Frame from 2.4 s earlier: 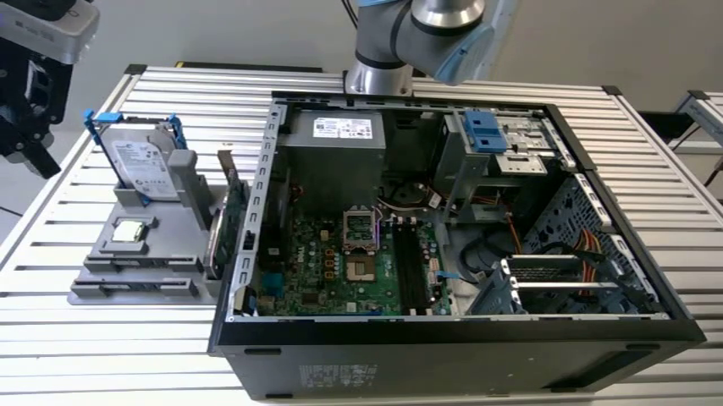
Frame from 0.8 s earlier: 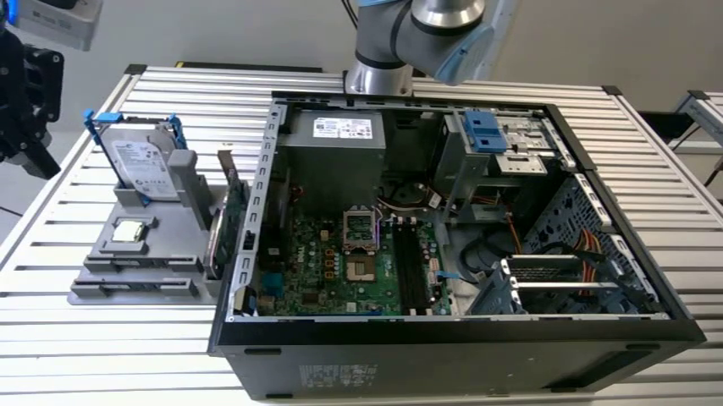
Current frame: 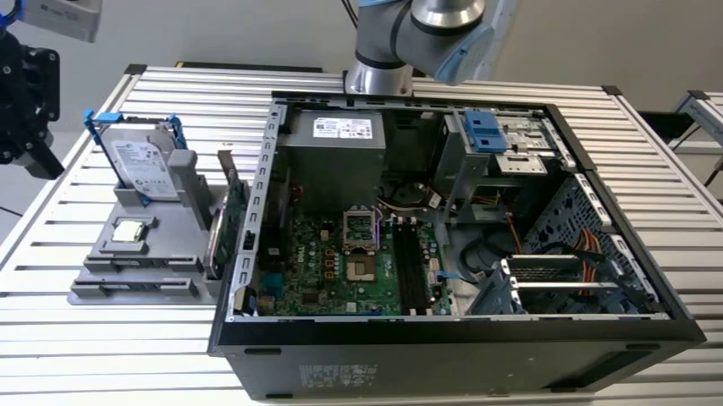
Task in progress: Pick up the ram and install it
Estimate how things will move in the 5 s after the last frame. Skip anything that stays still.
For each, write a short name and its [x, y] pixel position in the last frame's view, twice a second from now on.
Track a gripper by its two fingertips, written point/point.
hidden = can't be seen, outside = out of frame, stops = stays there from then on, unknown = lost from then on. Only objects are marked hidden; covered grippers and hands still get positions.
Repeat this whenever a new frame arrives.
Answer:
gripper: [48, 173]/[48, 173] [50, 173]/[50, 173] [53, 174]/[53, 174] [54, 174]/[54, 174] [54, 174]/[54, 174] [66, 134]/[22, 200] [66, 132]/[21, 202] [66, 132]/[21, 202] [67, 134]/[22, 203] [70, 138]/[27, 208] [73, 144]/[33, 214]

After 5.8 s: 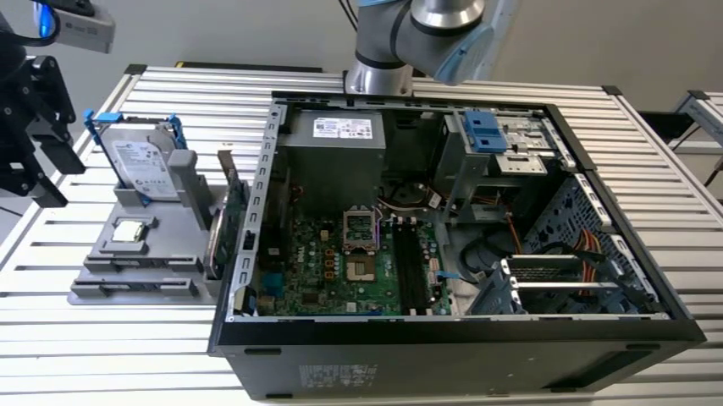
gripper: [75, 147]/[36, 216] [75, 147]/[36, 216] [75, 147]/[37, 216] [76, 149]/[38, 218] [77, 150]/[39, 219] [78, 152]/[40, 220] [79, 153]/[42, 222] [80, 155]/[43, 224] stops

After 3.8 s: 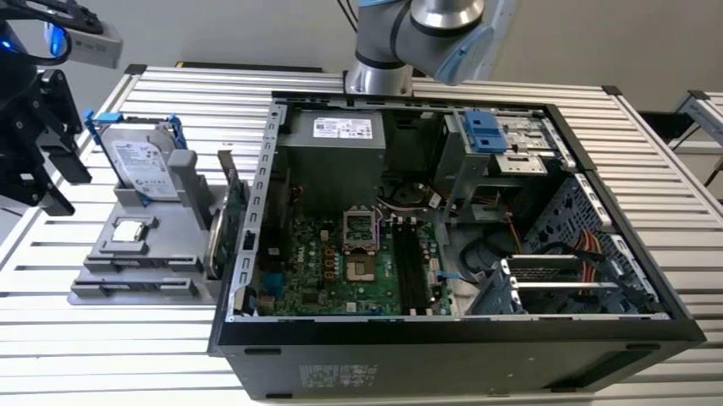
gripper: [81, 156]/[44, 225] [82, 157]/[46, 226] [82, 159]/[47, 227] [83, 160]/[48, 228] [84, 161]/[49, 229] [85, 162]/[50, 230] [86, 163]/[51, 231] [86, 165]/[52, 233] stops

